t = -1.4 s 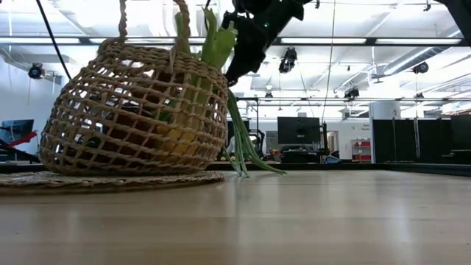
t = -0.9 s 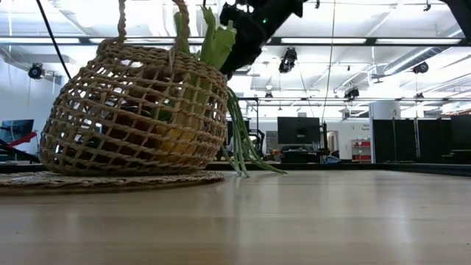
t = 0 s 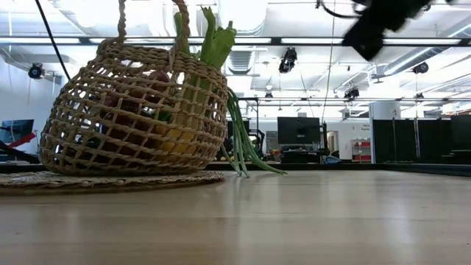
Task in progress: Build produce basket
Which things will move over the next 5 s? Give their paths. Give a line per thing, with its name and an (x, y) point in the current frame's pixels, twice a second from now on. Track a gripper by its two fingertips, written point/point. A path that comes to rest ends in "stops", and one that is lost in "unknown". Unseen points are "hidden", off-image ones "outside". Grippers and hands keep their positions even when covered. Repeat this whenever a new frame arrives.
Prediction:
woven wicker basket: (135, 108) (135, 108) (135, 108) (139, 112) (150, 118) stops
round woven placemat: (103, 179) (103, 179) (103, 179) (109, 177) (121, 174) stops
green onions: (235, 126) (235, 126) (235, 126) (234, 130) (231, 137) stops
corn with green husk: (196, 93) (196, 93) (196, 93) (199, 99) (204, 109) stops
left gripper: outside outside outside (126, 66)/(148, 38) (155, 97)/(190, 63) (118, 90)/(137, 45) (98, 99)/(111, 58) (94, 103)/(115, 72) (95, 98)/(114, 66) stops
right gripper: (367, 60)/(343, 43) (391, 92)/(377, 70) (392, 109)/(380, 80) (392, 112)/(380, 81) (394, 116)/(379, 85) (396, 120)/(379, 91) (395, 121)/(374, 94) (387, 119)/(367, 95) (380, 108)/(365, 76) (387, 95)/(379, 55) (390, 95)/(379, 56)

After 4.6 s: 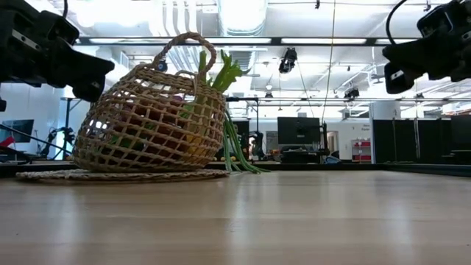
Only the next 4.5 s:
right gripper: (389, 93)/(383, 51) (390, 95)/(378, 57) (391, 98)/(373, 63) (392, 100)/(368, 69) stops

